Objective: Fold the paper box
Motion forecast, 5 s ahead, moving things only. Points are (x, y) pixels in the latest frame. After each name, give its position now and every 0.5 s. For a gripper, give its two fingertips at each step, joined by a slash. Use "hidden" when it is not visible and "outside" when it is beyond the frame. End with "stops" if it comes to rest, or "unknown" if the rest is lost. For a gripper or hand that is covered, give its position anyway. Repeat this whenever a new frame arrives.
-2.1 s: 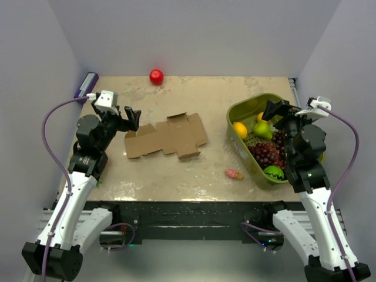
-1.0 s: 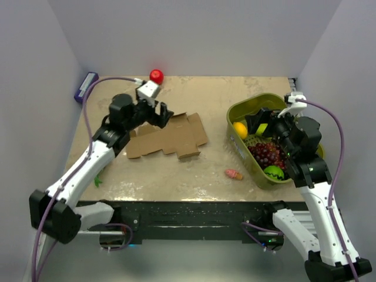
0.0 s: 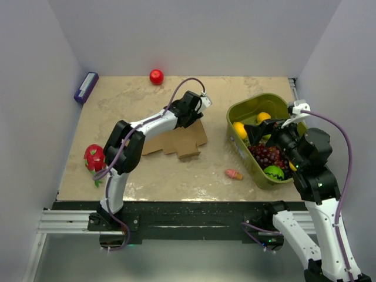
brown cardboard box blank: (168, 137) (171, 139) (171, 133) (164, 116) (168, 119) (170, 118) (171, 118) (172, 119) (174, 121) (173, 125) (178, 124)
robot's left gripper: (177, 108)/(185, 119) (176, 115)/(176, 115) (166, 113)/(166, 113) (140, 111)/(140, 111) (138, 116)/(138, 116) (139, 120)/(139, 120) (138, 121)/(138, 121) (139, 119)/(139, 119) (139, 120)/(139, 120) (136, 122)/(136, 122) (143, 124)/(143, 124)
robot's right gripper: (245, 124)/(267, 119) (244, 123)/(266, 118) (241, 119)/(259, 117) (207, 121)/(221, 119) (193, 122)/(210, 121) (199, 114)/(213, 109) (195, 111)/(208, 105) (199, 106)/(203, 103) (207, 120)/(207, 120) (207, 139)/(210, 127) (221, 110)/(236, 104)

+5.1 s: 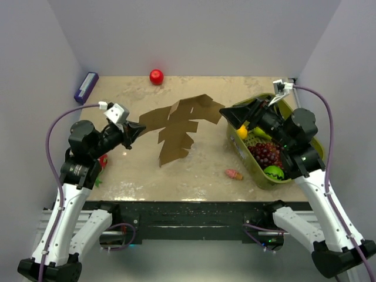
brown cardboard box blank: (179, 124) (184, 130) (188, 135) (190, 138) (192, 135) (192, 138) (193, 141) (194, 144) (194, 149) (194, 154) (194, 160)
robot's left gripper: (145, 125)/(145, 125) (151, 127)/(151, 127) (153, 128)/(153, 128) (156, 129)/(156, 129) (148, 120)/(162, 134) (148, 137)/(161, 145) (158, 142)/(169, 150) (166, 149)/(168, 151) (169, 156)/(169, 156) (162, 159)/(170, 161) (171, 153)/(178, 157)
robot's right gripper: (220, 109)/(232, 106) (202, 115)/(218, 106) (200, 116)/(215, 99) (197, 115)/(203, 105) (202, 114)/(202, 114) (204, 116)/(204, 116) (203, 118)/(203, 118) (203, 120)/(203, 120) (201, 120)/(201, 120) (202, 133)/(202, 133) (202, 132)/(203, 132)

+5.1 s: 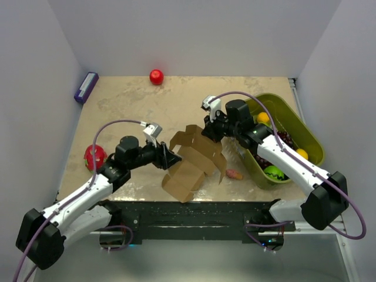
brown cardboard box blank: (194, 160) (193, 164) (192, 165) (191, 165) (191, 165) (196, 166) (196, 169) (194, 169) (192, 169) (189, 164) (187, 162)
robot's left gripper: (174, 153)/(181, 158) (178, 151)/(185, 155) (178, 154)/(184, 156) (173, 152)/(183, 155) (178, 152)/(186, 155) (180, 157)/(187, 159) (178, 161)/(184, 163) (178, 162)/(184, 164) (179, 164)/(185, 166) (176, 165)/(180, 167) (172, 160)/(182, 164)

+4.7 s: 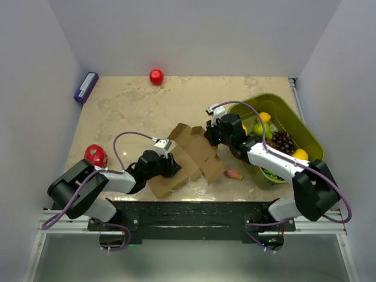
brown cardboard box blank: (187, 160) (186, 163) (189, 167) (190, 172) (192, 173) (194, 173) (195, 173) (195, 171) (195, 170) (199, 171) (199, 169)
robot's left gripper: (176, 165)/(181, 166) (170, 156)/(183, 162) (164, 153)/(177, 159) (168, 160)/(178, 166) (173, 165)/(178, 168) (176, 168)/(176, 168) (177, 166)/(177, 166) (181, 165)/(181, 165) stops
robot's right gripper: (205, 134)/(205, 134) (203, 136)/(203, 136) (202, 140)/(202, 140) (202, 144)/(202, 144) (202, 145)/(202, 145) (204, 144)/(204, 144) (211, 141)/(211, 141) (213, 139)/(213, 139) (217, 140)/(217, 140) (209, 139)/(221, 139) (206, 136)/(222, 136)

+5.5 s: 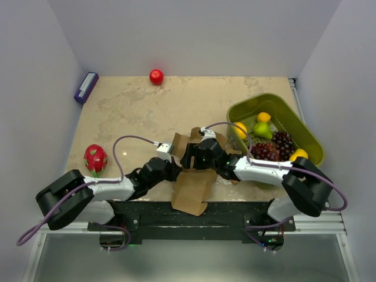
brown cardboard box blank: (199, 166) (199, 167) (198, 167) (197, 166) (195, 166) (195, 165) (195, 165) (195, 165) (195, 168) (198, 173) (203, 175)
robot's left gripper: (182, 168)/(182, 168) (183, 169)/(183, 169) (177, 166)/(186, 169) (169, 173)/(181, 176) (165, 137)/(179, 139) (165, 139)/(175, 141) (174, 139)/(174, 139) (175, 137)/(175, 137) (175, 143)/(175, 143) (180, 147)/(180, 147) (182, 149)/(182, 149)
robot's right gripper: (181, 161)/(195, 161) (180, 162)/(189, 163) (182, 162)/(183, 162) (185, 165)/(185, 165) (184, 164)/(184, 164) (184, 164)/(184, 164) (185, 163)/(185, 163) (183, 157)/(196, 157) (189, 144)/(201, 151) (197, 136)/(204, 149) (200, 131)/(205, 144)

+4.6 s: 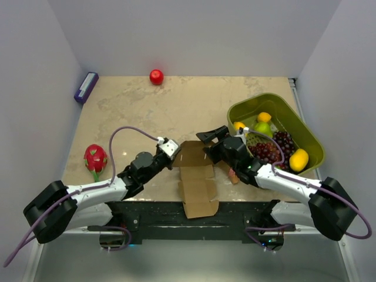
brown cardboard box blank: (199, 174) (203, 175) (208, 174) (207, 173) (206, 172) (200, 174) (192, 171) (198, 158) (193, 153) (195, 154) (196, 154)
robot's left gripper: (181, 148)/(181, 148) (182, 150)/(182, 150) (182, 151)/(182, 151) (180, 148)/(180, 148) (181, 148)/(181, 148) (177, 147)/(177, 147) (169, 150)/(170, 150) (161, 146)/(176, 157) (144, 143)/(163, 147) (150, 155)/(166, 159) (155, 161)/(168, 165)
robot's right gripper: (198, 134)/(204, 148) (200, 131)/(205, 144) (197, 131)/(203, 142) (191, 133)/(197, 142) (191, 136)/(196, 142) (189, 137)/(196, 146) (181, 140)/(187, 146) (181, 141)/(182, 141) (181, 137)/(181, 137) (185, 139)/(185, 139) (185, 139)/(185, 139)

